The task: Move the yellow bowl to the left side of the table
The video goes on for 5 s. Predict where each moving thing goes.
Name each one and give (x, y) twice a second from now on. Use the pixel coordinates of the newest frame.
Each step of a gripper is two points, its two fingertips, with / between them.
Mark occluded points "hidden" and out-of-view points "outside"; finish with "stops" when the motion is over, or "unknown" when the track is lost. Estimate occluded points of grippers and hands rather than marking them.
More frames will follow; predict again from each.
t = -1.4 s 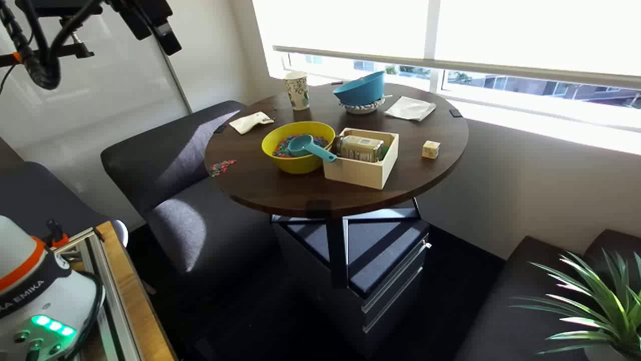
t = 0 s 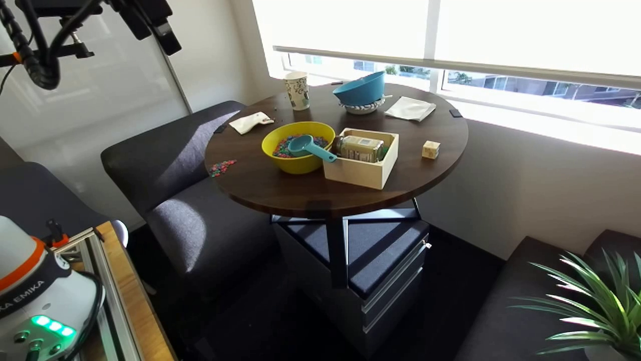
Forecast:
gripper: (175, 53)/(147, 40) (175, 53)/(148, 40) (224, 63)/(203, 59) (227, 80)/(207, 76) (220, 102)/(219, 91) (212, 156)/(225, 140) (216, 151)/(233, 132) (240, 148)/(260, 125) (241, 147)/(261, 124) (244, 150)/(264, 125) (246, 161)/(267, 136)

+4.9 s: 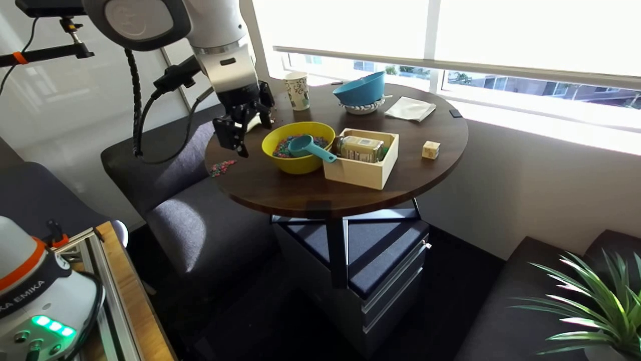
yellow bowl: (298, 147) (298, 147) (299, 147) (301, 143) (297, 136) (284, 130) (273, 125) (274, 118) stops
blue measuring scoop: (309, 148) (309, 148) (311, 147) (314, 140) (310, 129) (299, 119) (287, 115) (286, 108) (290, 106) stops
gripper: (245, 156)/(266, 131) (257, 168)/(272, 151) (270, 166)/(275, 161) (277, 161)/(279, 158) (274, 143)/(276, 139) (264, 135)/(265, 132) (252, 130)/(254, 127) (253, 121)/(254, 118) (270, 128)/(274, 120) (270, 125)/(281, 100) (283, 131)/(291, 106)

